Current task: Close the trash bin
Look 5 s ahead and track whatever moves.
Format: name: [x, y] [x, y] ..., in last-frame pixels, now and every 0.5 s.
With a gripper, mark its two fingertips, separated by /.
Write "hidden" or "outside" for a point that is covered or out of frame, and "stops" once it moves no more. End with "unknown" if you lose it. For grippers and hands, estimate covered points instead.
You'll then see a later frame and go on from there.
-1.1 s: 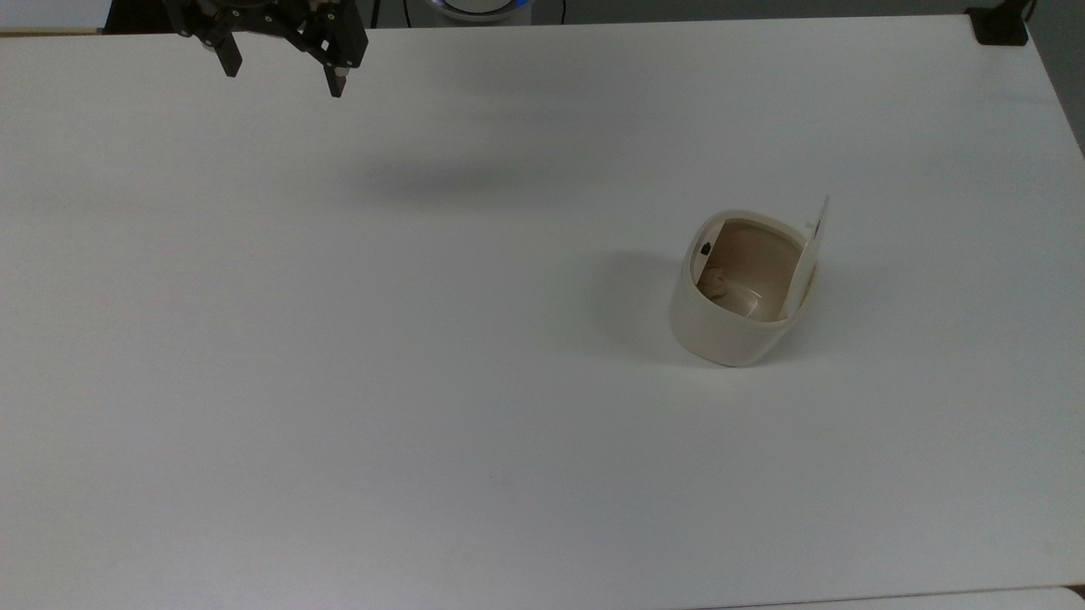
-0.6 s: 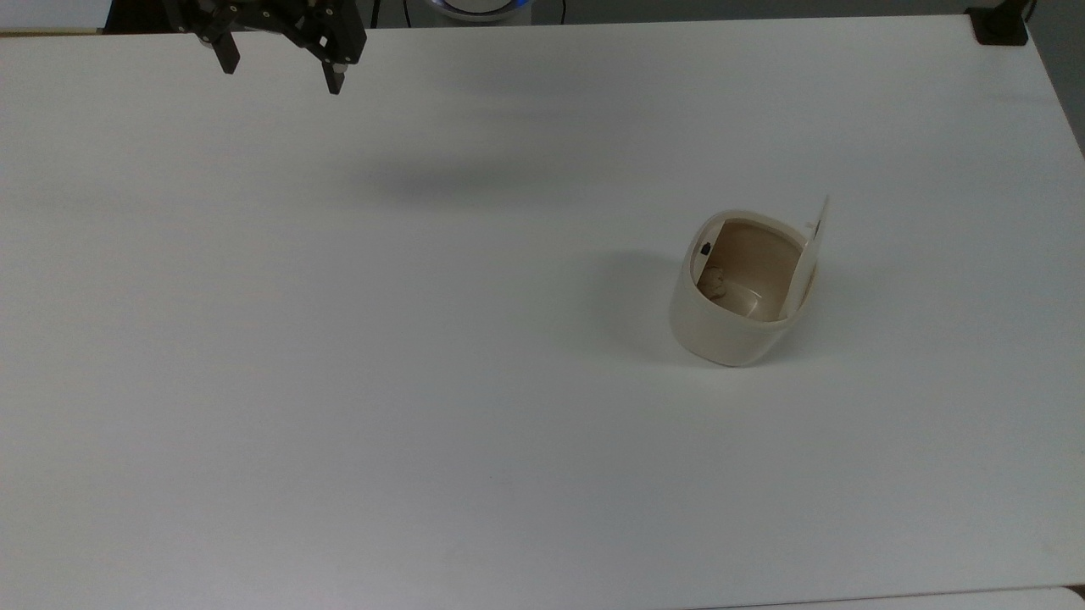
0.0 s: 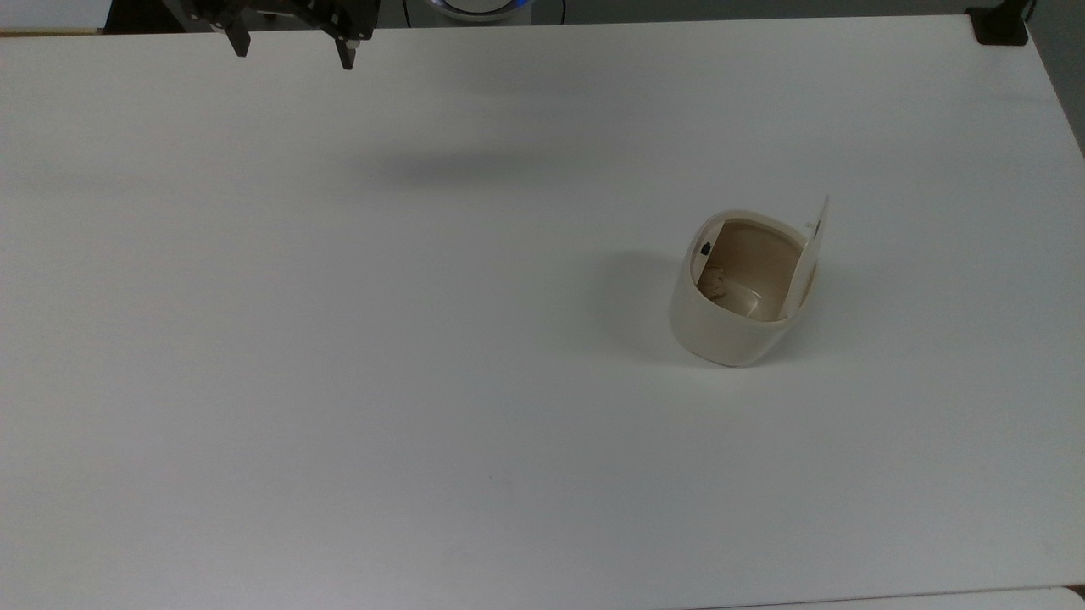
beige trash bin lid: [807, 259] [807, 259] [807, 259] [807, 259] [807, 259] [807, 259] [807, 259] [807, 259] [807, 259] [794, 260] [764, 261]
gripper: [249, 49]/[345, 62] [317, 67]/[366, 69] [432, 94]/[447, 91] [555, 109]/[555, 109] [689, 118]/[689, 118] [763, 184]/[763, 184] [820, 207]/[821, 206] [855, 215]/[855, 214] [866, 215]/[866, 215] [815, 235]/[815, 234] [736, 248]/[736, 247]

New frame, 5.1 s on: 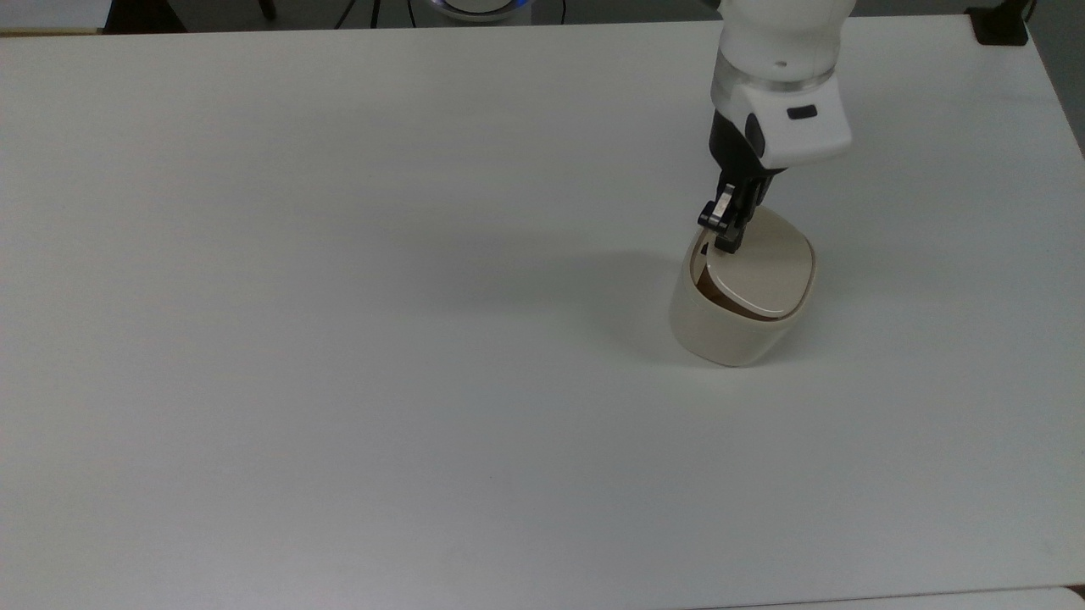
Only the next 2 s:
gripper: [730, 249]/[730, 249] [714, 258]/[714, 257] [722, 253]/[722, 253] [634, 170]/[641, 168] [434, 127]/[512, 126]

